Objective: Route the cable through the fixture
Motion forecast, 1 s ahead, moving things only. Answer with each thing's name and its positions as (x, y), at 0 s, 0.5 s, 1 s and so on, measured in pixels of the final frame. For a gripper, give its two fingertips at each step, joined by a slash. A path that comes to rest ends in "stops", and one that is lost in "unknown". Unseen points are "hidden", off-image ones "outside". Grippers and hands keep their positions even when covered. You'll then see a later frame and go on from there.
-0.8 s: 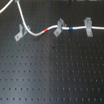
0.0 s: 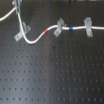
robot gripper: (17, 14)/(20, 13) (19, 19)/(22, 18) (21, 23)/(24, 22)

